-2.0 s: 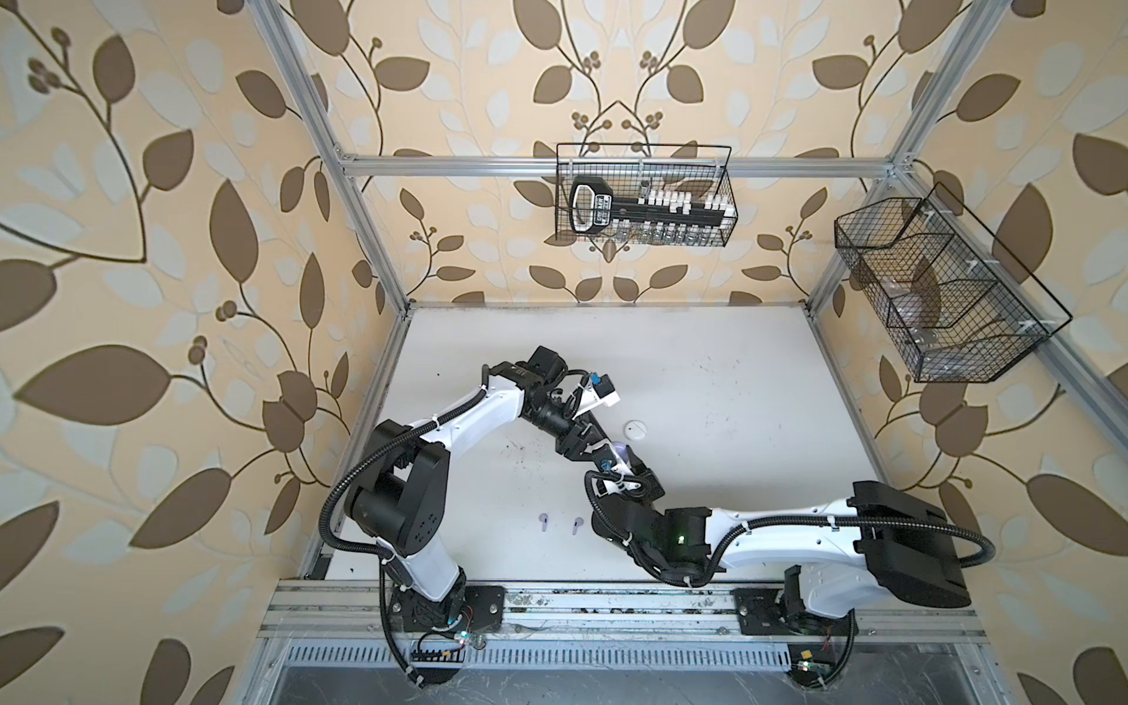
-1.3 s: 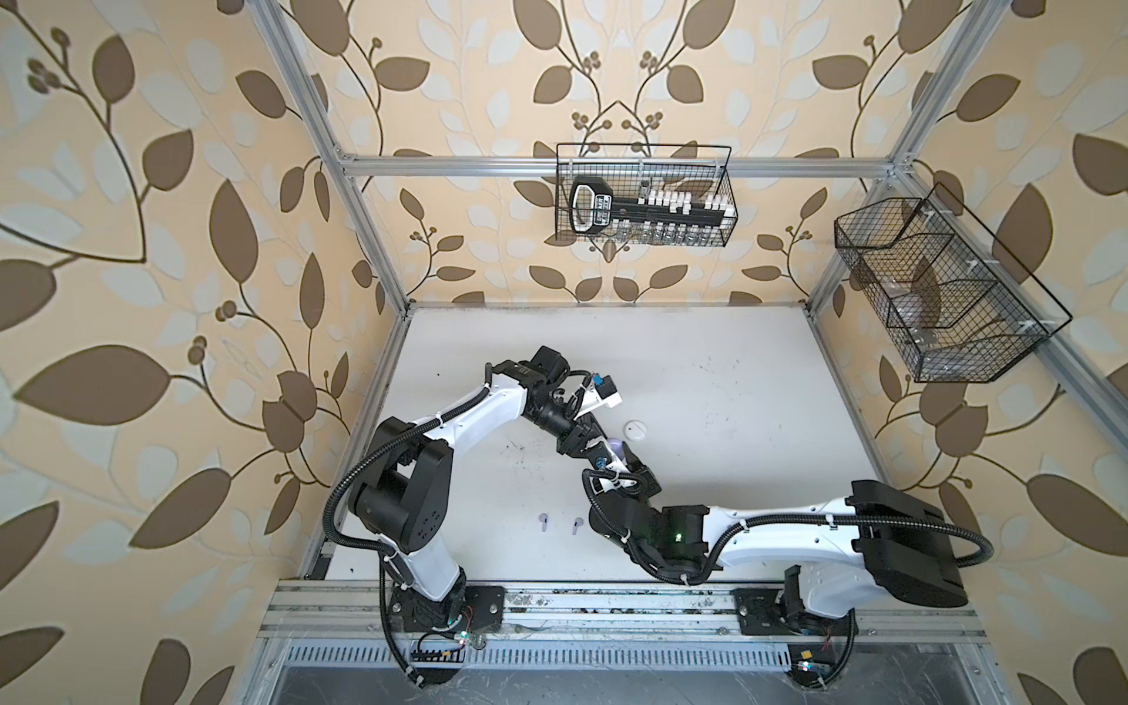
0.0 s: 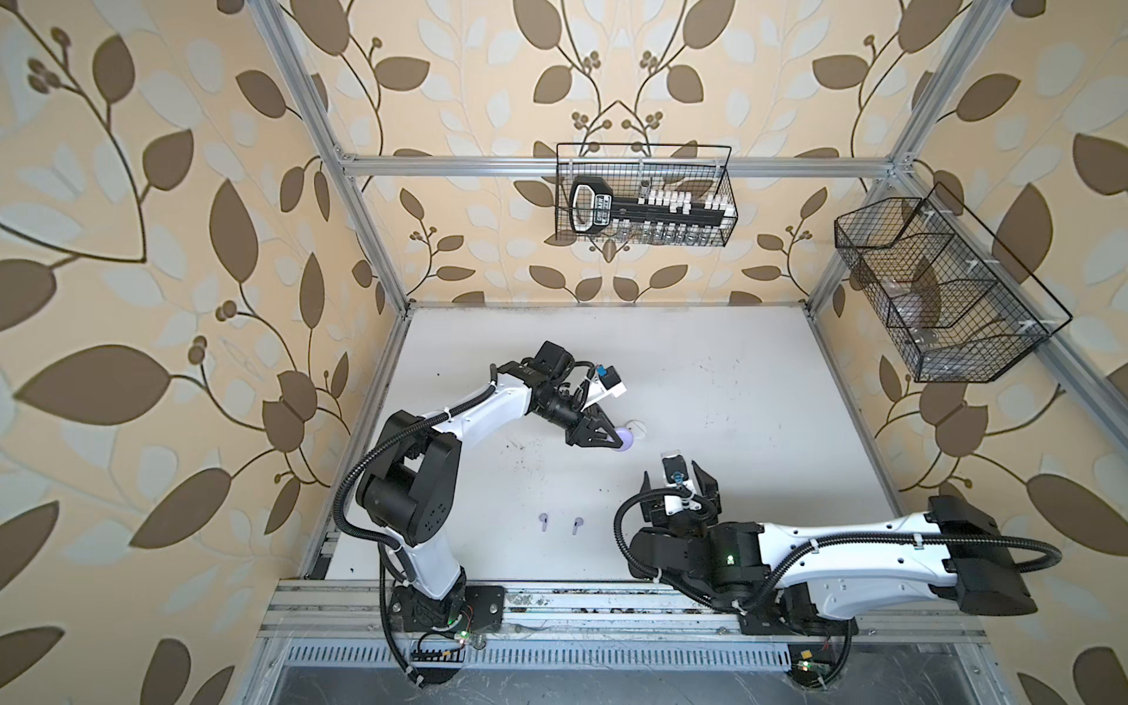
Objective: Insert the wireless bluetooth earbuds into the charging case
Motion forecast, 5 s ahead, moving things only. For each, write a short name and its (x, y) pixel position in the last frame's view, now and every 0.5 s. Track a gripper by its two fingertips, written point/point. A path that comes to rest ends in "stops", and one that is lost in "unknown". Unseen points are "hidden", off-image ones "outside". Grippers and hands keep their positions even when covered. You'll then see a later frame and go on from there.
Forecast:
robot's right gripper: (648, 475)/(692, 466) (668, 471)/(710, 469) (655, 473)/(695, 470) (636, 466)/(671, 467) (627, 460)/(650, 463) (620, 462)/(636, 465) (617, 464)/(628, 466) (614, 463)/(624, 465) (617, 459)/(626, 462) stops

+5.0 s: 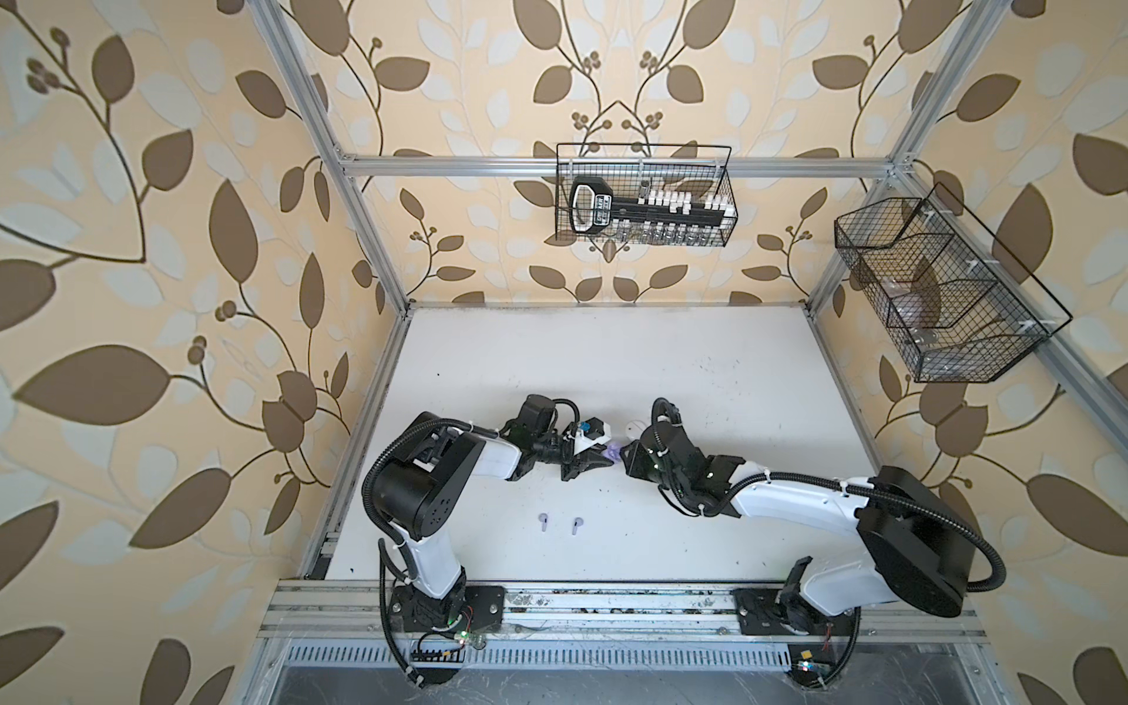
purple charging case: (612, 453) (614, 445) (610, 435) stops
robot's left gripper: (611, 454)/(612, 464) (612, 446)/(613, 455) (609, 437)/(611, 446) stops
robot's right gripper: (621, 452)/(631, 455) (608, 473)/(628, 475) (585, 505)/(606, 505) (566, 515)/(586, 515) (566, 527)/(584, 525) stops

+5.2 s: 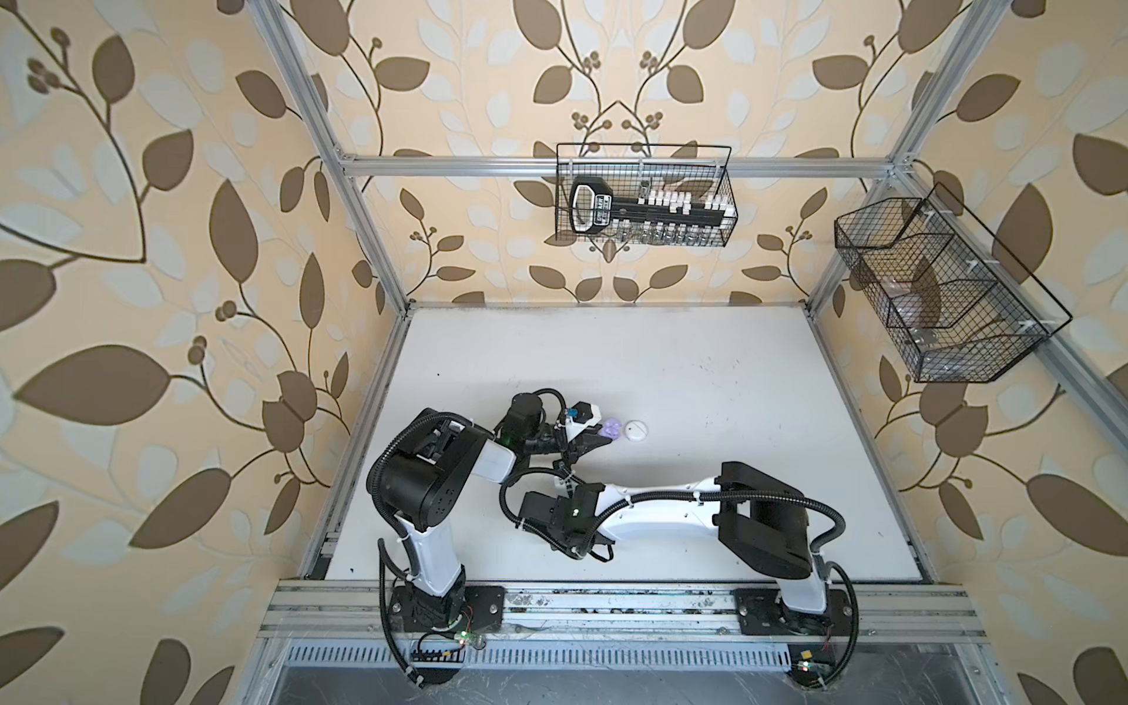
robot's right gripper: (567, 523)/(578, 520) (567, 524)/(578, 520) (569, 524)/(581, 520) (571, 523)/(581, 519) (571, 522)/(581, 518) (570, 523)/(580, 518) (569, 523)/(579, 519) (569, 522)/(577, 519) (575, 523)/(582, 520) (593, 508)/(600, 506) (624, 480)/(632, 480)

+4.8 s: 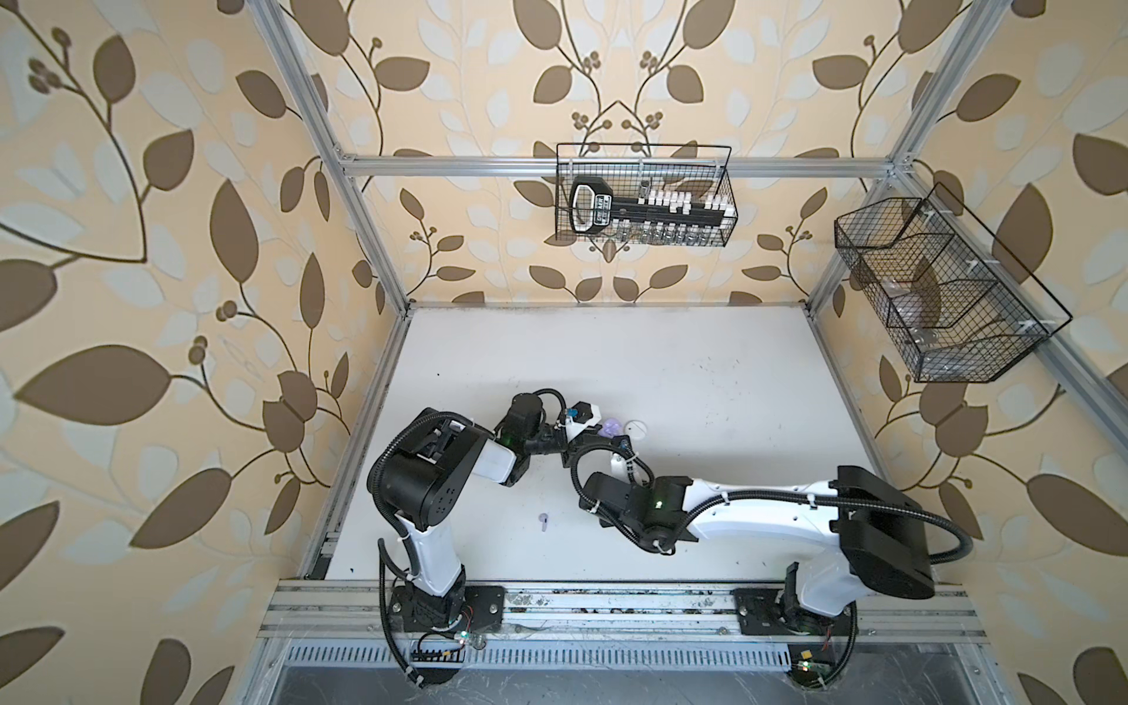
robot's right gripper: (610, 493)/(617, 493) (638, 458)/(645, 459) (634, 433)/(641, 435) (626, 428)/(633, 430) (620, 422)/(626, 424) (616, 414)/(622, 416) (616, 409)/(622, 412) (613, 406)/(619, 408) (609, 408)/(615, 411) stops

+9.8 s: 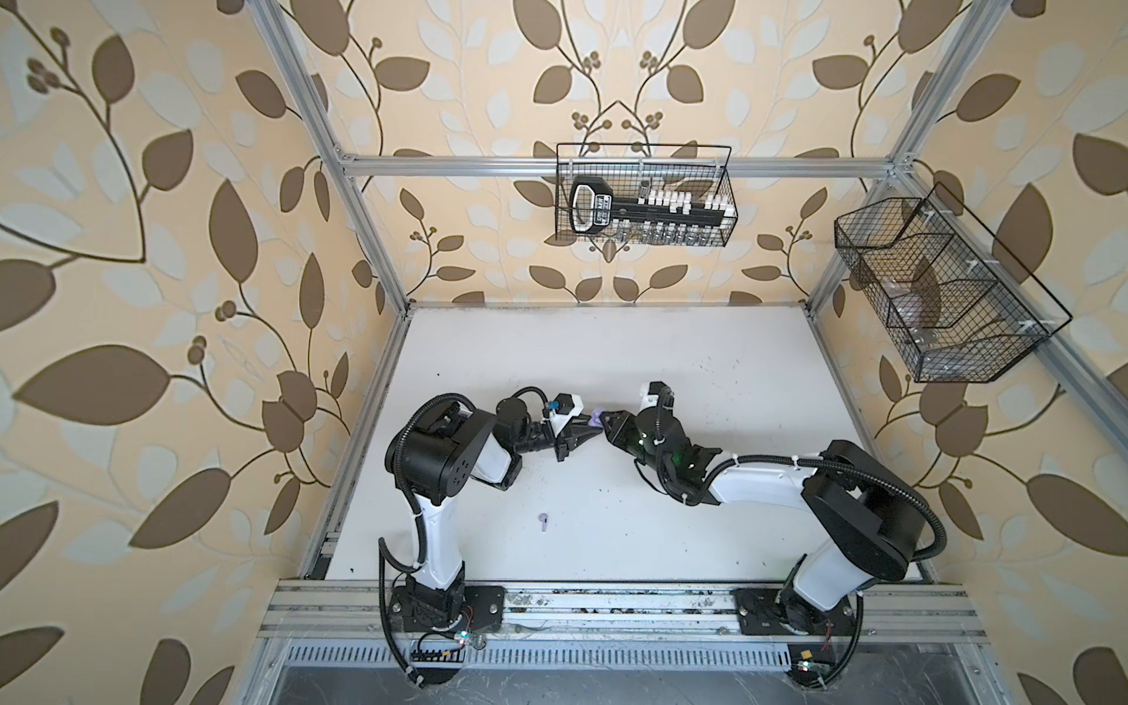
robot's right gripper: (601, 416)/(609, 420) (606, 420)/(618, 426) (613, 419)/(626, 425) (600, 442)/(617, 445) (575, 478)/(593, 478) (541, 508)/(557, 506) (534, 521)/(548, 519) stops

